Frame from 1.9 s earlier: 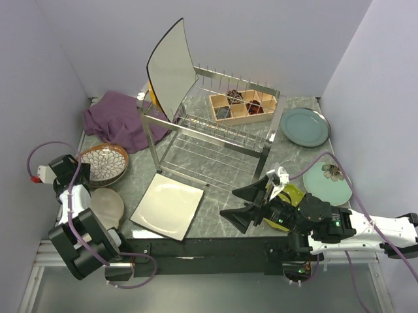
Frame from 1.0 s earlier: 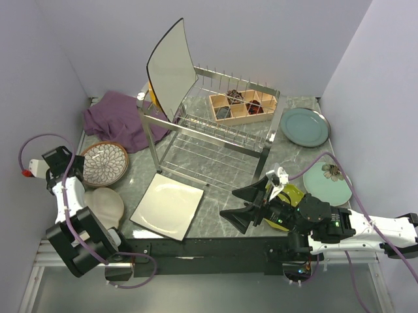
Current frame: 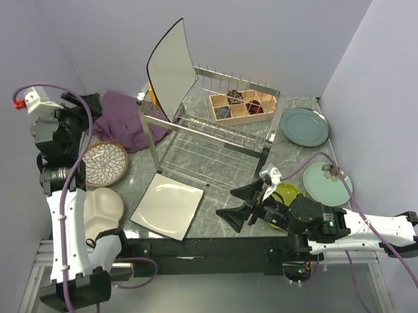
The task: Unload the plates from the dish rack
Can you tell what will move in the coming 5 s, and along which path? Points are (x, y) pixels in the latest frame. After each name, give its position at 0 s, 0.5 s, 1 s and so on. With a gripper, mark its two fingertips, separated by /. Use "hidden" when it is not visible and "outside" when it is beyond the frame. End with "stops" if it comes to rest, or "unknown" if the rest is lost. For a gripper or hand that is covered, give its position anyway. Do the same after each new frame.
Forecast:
white square plate with black rim: (172, 70) (172, 70) (172, 70) (172, 70) (173, 70) (176, 69) (179, 69) (183, 69) (185, 70) (182, 69) (181, 69)
robot's left gripper: (81, 104)/(96, 93) (99, 84)/(120, 84) (131, 82)/(154, 88) (149, 77)/(168, 81) (155, 73)/(169, 76) (159, 72)/(174, 75) (164, 71)/(180, 75) (171, 74)/(187, 79) (173, 77)/(176, 78) stops

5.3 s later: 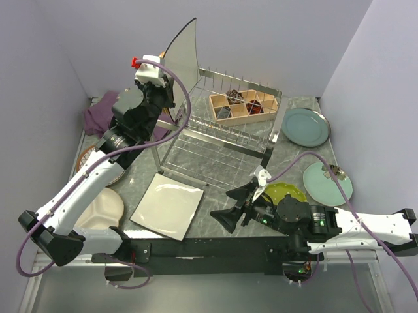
white square plate with black rim: (180, 69) (179, 69) (178, 69) (174, 66) (174, 62) (174, 58) (167, 57) (140, 71) (122, 112) (122, 147) (123, 156)
robot's left gripper: (170, 77)/(174, 77) (170, 76)/(173, 77) (168, 76)/(172, 76) (163, 74)/(167, 75) (165, 73)/(168, 73) (162, 67)/(165, 67) (156, 66)/(160, 66) (127, 81)/(130, 80) (106, 127)/(108, 126) (110, 157)/(111, 156) (121, 169)/(122, 167)

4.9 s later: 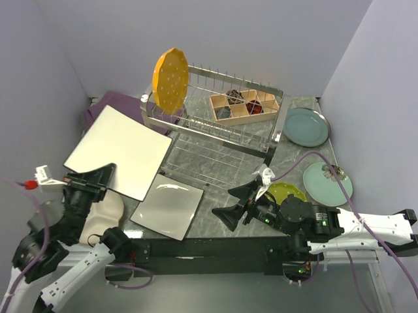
white square plate with black rim: (118, 152) (138, 169) (153, 186) (153, 191) (157, 197) (161, 200) (164, 201) (163, 205) (164, 207) stops
robot's left gripper: (112, 164)/(113, 162) (129, 182)/(130, 180) (146, 193)/(147, 191) (144, 198)/(145, 196) (150, 204)/(151, 202) (152, 207)/(153, 205) (155, 208)/(155, 206) (151, 213)/(154, 208) (151, 217)/(155, 208) (150, 218)/(157, 205) (150, 217)/(159, 201)
robot's right gripper: (211, 208)/(227, 191) (212, 207)/(227, 190) (212, 207)/(227, 190) (211, 206)/(227, 189) (212, 205)/(228, 189) (213, 205)/(229, 188) (214, 204)/(230, 188) (215, 203)/(231, 187) stops

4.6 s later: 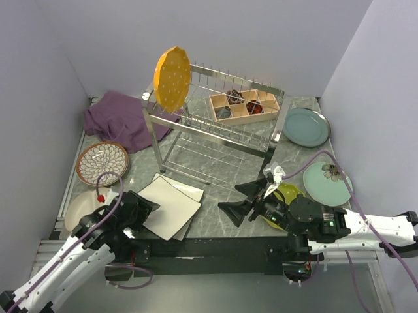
robot's right gripper: (217, 203)/(233, 186) (218, 202)/(234, 186) (219, 202)/(234, 186) (218, 201)/(234, 186) (201, 206)/(217, 206) (194, 216)/(203, 221) (186, 219)/(193, 226) (184, 219)/(190, 227) (183, 220)/(188, 226) (184, 220)/(188, 225) (190, 219)/(190, 219)

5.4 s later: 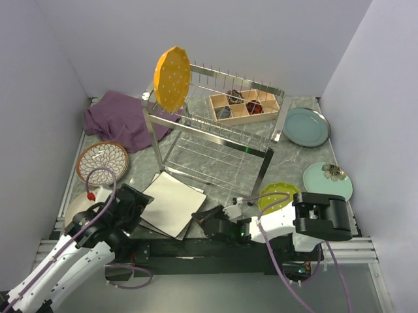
robot's left gripper: (140, 217)/(151, 197) (126, 206)/(135, 184) (120, 199)/(129, 178) (123, 197)/(133, 177) (124, 194)/(135, 174) (106, 148)/(123, 137) (132, 79)/(162, 79) (148, 70)/(173, 72) (156, 74)/(173, 77) (162, 74)/(171, 76) (164, 74)/(170, 76)
robot's right gripper: (194, 214)/(194, 214) (193, 213)/(193, 213) (192, 213)/(192, 213) (194, 213)/(194, 213) (194, 210)/(199, 212) (185, 214)/(202, 213) (200, 228)/(214, 213) (224, 208)/(239, 194) (233, 202)/(246, 188) stops

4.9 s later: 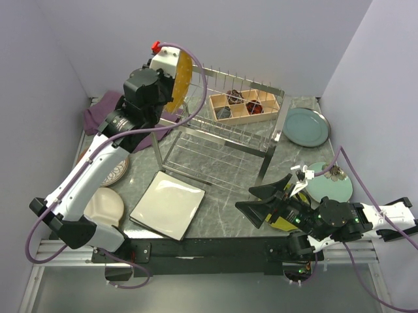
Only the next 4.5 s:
orange polka dot plate: (176, 80) (175, 78) (173, 76) (182, 76) (193, 80) (200, 87) (206, 97) (212, 107) (241, 84) (300, 60)
robot's left gripper: (163, 74)/(169, 76) (162, 72)/(169, 74) (155, 67)/(162, 69) (162, 60)/(169, 61) (165, 66)/(171, 66) (175, 75)/(179, 75) (184, 88)/(187, 88) (178, 85)/(185, 84) (159, 87)/(175, 85) (159, 106)/(176, 106)
robot's right gripper: (234, 202)/(246, 189) (234, 201)/(247, 187) (232, 197)/(246, 183) (225, 183)/(244, 168) (232, 116)/(255, 112) (224, 105)/(240, 104) (238, 110)/(239, 111) (240, 114)/(242, 116) (263, 87)/(265, 90) (322, 67)/(321, 71)

